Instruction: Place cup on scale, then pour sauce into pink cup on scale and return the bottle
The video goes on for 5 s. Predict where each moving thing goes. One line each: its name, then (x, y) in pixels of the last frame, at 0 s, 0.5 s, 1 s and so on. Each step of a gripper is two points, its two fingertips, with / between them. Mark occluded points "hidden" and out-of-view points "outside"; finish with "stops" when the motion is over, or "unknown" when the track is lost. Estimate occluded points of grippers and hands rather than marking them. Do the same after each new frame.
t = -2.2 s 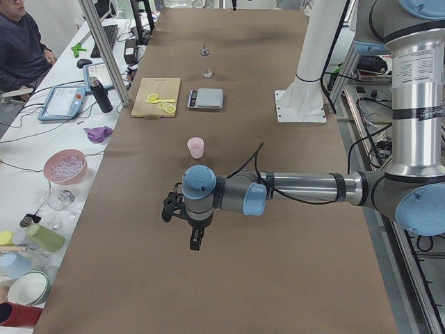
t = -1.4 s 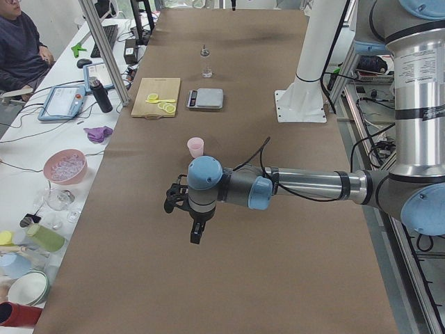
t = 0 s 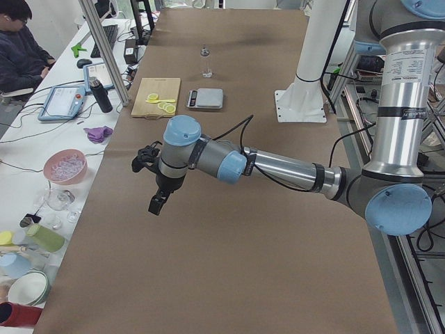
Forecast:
pink plastic cup: hidden hidden hidden (196, 148) (196, 148) (196, 145) (195, 142) (195, 138) (194, 116) (196, 99) (200, 88)
left gripper: (153, 214)/(156, 209) (160, 196)/(163, 191) (168, 177)/(170, 173) (175, 159)/(177, 155) (188, 156)/(189, 151) (190, 152)/(191, 147) (192, 147)/(193, 142) (193, 142)/(194, 137) (193, 118)/(194, 114) (195, 101)/(196, 96) (200, 88)/(200, 84)
right gripper: outside outside outside (214, 21)/(215, 19) (216, 27)/(217, 25) (217, 29)/(218, 27) stops

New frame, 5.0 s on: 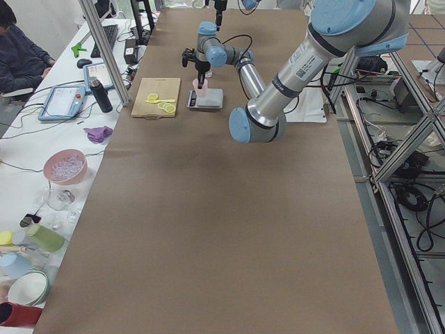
left gripper: (200, 88)/(200, 84) (203, 89)/(203, 85) (206, 89)/(206, 85) (207, 90)/(208, 86) (207, 90)/(208, 86) (206, 90)/(207, 84) (190, 105)/(189, 98) (173, 122)/(172, 115) (152, 183)/(155, 177) (130, 243)/(139, 239) (134, 257)/(144, 254)
right gripper: (218, 31)/(218, 29) (218, 31)/(218, 29) (218, 31)/(218, 29) (218, 31)/(218, 29) (218, 31)/(218, 29) (217, 31)/(218, 31) (213, 28)/(216, 31) (210, 27)/(214, 32) (208, 28)/(216, 34) (207, 30)/(217, 35) (205, 40)/(217, 45)

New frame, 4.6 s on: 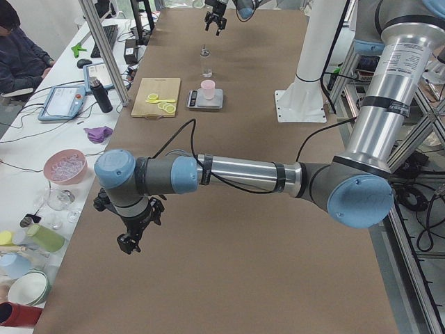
left gripper: (126, 253)/(136, 250) (136, 258)/(146, 254) (144, 262)/(153, 258) stops
right gripper: (207, 30)/(218, 35) (204, 42)/(217, 47) (203, 52)/(216, 56) (202, 56)/(215, 60) (201, 60)/(214, 64) (201, 61)/(214, 66) (201, 63)/(215, 67) (201, 64)/(215, 68) (202, 65)/(214, 68) (202, 66)/(213, 69) (200, 63)/(210, 66)

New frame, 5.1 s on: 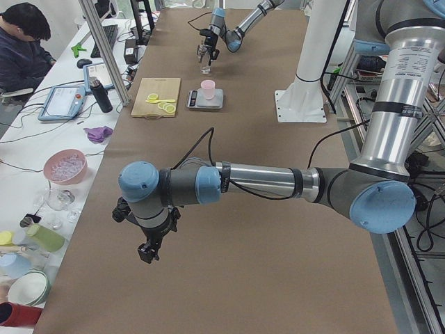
clear glass sauce bottle: (204, 60) (202, 57) (200, 55) (203, 56) (206, 56) (209, 57) (212, 58) (213, 59) (213, 60) (212, 63) (210, 65)
left gripper: (146, 263)/(155, 259) (146, 263)/(155, 259) (147, 264)/(156, 260) (150, 265)/(158, 260) (152, 265)/(160, 261) (158, 267)/(165, 262) (164, 270)/(171, 264) (168, 272)/(175, 266) (172, 273)/(178, 267) (175, 273)/(181, 266) (177, 273)/(183, 266)
right gripper: (200, 62)/(209, 65) (198, 60)/(207, 63) (196, 58)/(206, 61) (199, 58)/(209, 61) (202, 57)/(212, 61) (205, 57)/(214, 61) (207, 58)/(217, 61) (208, 58)/(218, 62) (208, 59)/(218, 63) (207, 61)/(217, 66) (206, 64)/(216, 68)

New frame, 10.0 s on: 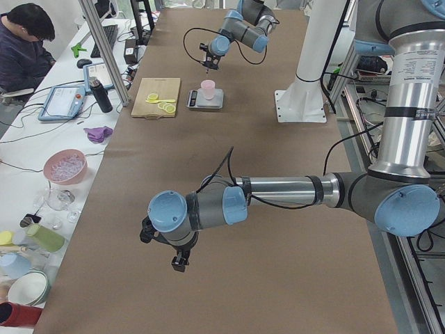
clear glass sauce bottle: (209, 61) (209, 61) (208, 58) (208, 54) (207, 50) (202, 38) (200, 30) (201, 26) (203, 27) (203, 34) (204, 40)
left gripper: (179, 271)/(184, 264) (178, 271)/(183, 264) (177, 268)/(182, 261) (175, 264)/(181, 258) (174, 261)/(180, 255) (176, 244)/(180, 239) (177, 235)/(181, 231) (177, 233)/(181, 229) stops
right gripper: (204, 64)/(213, 68) (204, 64)/(213, 68) (203, 60)/(213, 64) (202, 55)/(212, 58) (202, 50)/(211, 53) (199, 39)/(209, 43) (196, 33)/(207, 36) (197, 28)/(208, 31) (199, 29)/(209, 33) (199, 36)/(209, 39) (200, 42)/(209, 46)

